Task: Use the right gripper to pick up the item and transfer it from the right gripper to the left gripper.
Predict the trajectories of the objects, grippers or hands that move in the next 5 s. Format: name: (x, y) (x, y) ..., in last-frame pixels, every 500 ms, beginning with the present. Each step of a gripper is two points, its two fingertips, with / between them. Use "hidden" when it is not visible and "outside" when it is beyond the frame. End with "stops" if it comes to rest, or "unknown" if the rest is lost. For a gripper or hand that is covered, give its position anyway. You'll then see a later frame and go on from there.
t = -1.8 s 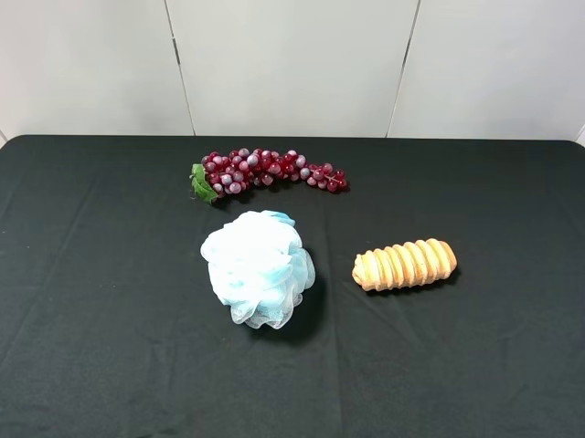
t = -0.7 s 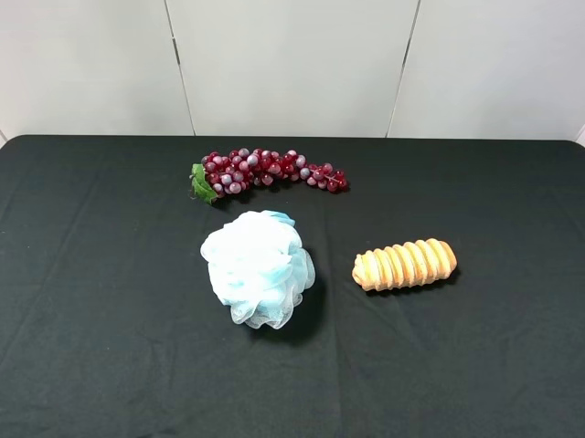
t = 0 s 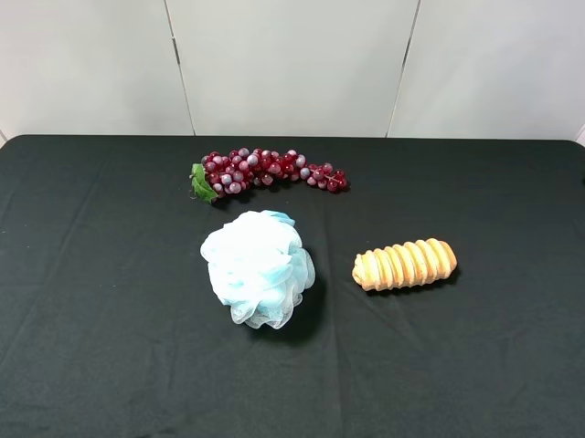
ridged bread roll: (405, 265) (405, 265) (405, 265) (405, 265) (405, 265) (404, 265) (402, 265) (398, 260) (394, 231) (386, 195) (386, 171)
right gripper: outside outside (453, 242)/(470, 203) (447, 259)/(455, 218) (441, 276)/(440, 233) (436, 287)/(428, 246) (433, 274)/(429, 252) (430, 261)/(427, 250) (425, 239)/(425, 228) (420, 214)/(420, 203) (424, 195)/(425, 182)

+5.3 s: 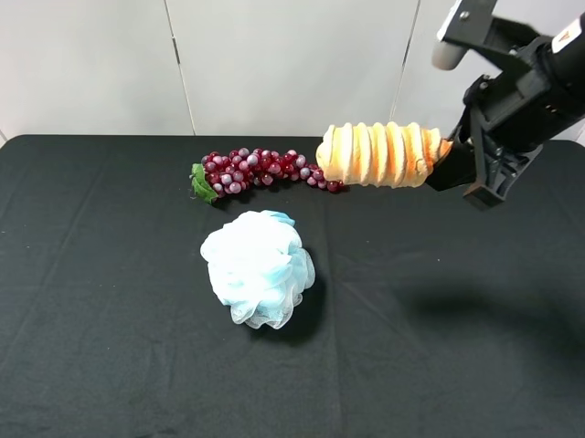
ridged bread roll: (388, 156) (399, 145) (404, 139) (396, 142) (397, 138) (393, 131) (391, 131) (388, 131) (386, 129) (389, 125) (391, 127)
left gripper: outside outside outside outside outside (147, 133)/(93, 169) (294, 91)/(241, 140) (385, 78)/(330, 136) (395, 85)/(348, 131) (379, 100)/(358, 121) (374, 107)/(362, 117)
right gripper: (429, 182)/(430, 169) (441, 176)/(441, 163) (448, 172)/(448, 159) (443, 172)/(443, 157) (444, 168)/(444, 154) (439, 162)/(439, 149) (437, 163)/(437, 149) (433, 164)/(433, 150) (430, 164)/(431, 151) (430, 164)/(431, 151) (423, 190)/(443, 139)

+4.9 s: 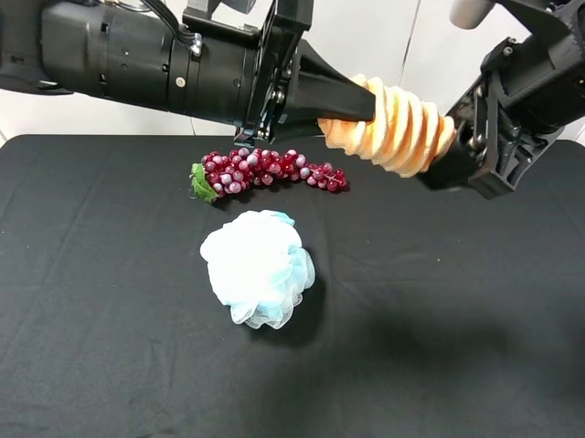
ridged bread roll: (390, 127) (391, 128) (390, 128) (389, 128) (388, 128) (388, 128) (388, 128) (390, 106) (371, 91) (285, 100) (200, 108)
left gripper: (374, 107)/(362, 117) (374, 107)/(362, 117) (374, 107)/(362, 117) (374, 108)/(362, 117) (374, 108)/(362, 117) (374, 108)/(362, 117) (374, 108)/(362, 117) (376, 85)/(365, 96) (359, 72)/(349, 81) (277, 85)/(276, 89) (194, 99)/(203, 97)
right gripper: (421, 182)/(437, 138) (428, 215)/(461, 142) (485, 243)/(548, 166) (547, 235)/(583, 178) outside outside outside outside outside outside outside

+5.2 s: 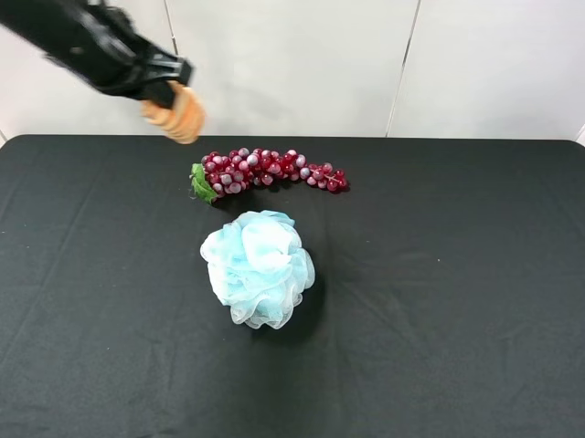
ridged bread roll: (173, 110) (124, 162) (117, 210) (117, 212) (144, 290) (152, 292) (157, 293) (160, 293) stops
left gripper: (168, 103)/(179, 99) (135, 161)/(131, 154) (126, 221)/(122, 208) (125, 225)/(122, 212) (129, 243)/(144, 230) (130, 244)/(144, 232) (130, 215)/(147, 211) outside outside outside outside

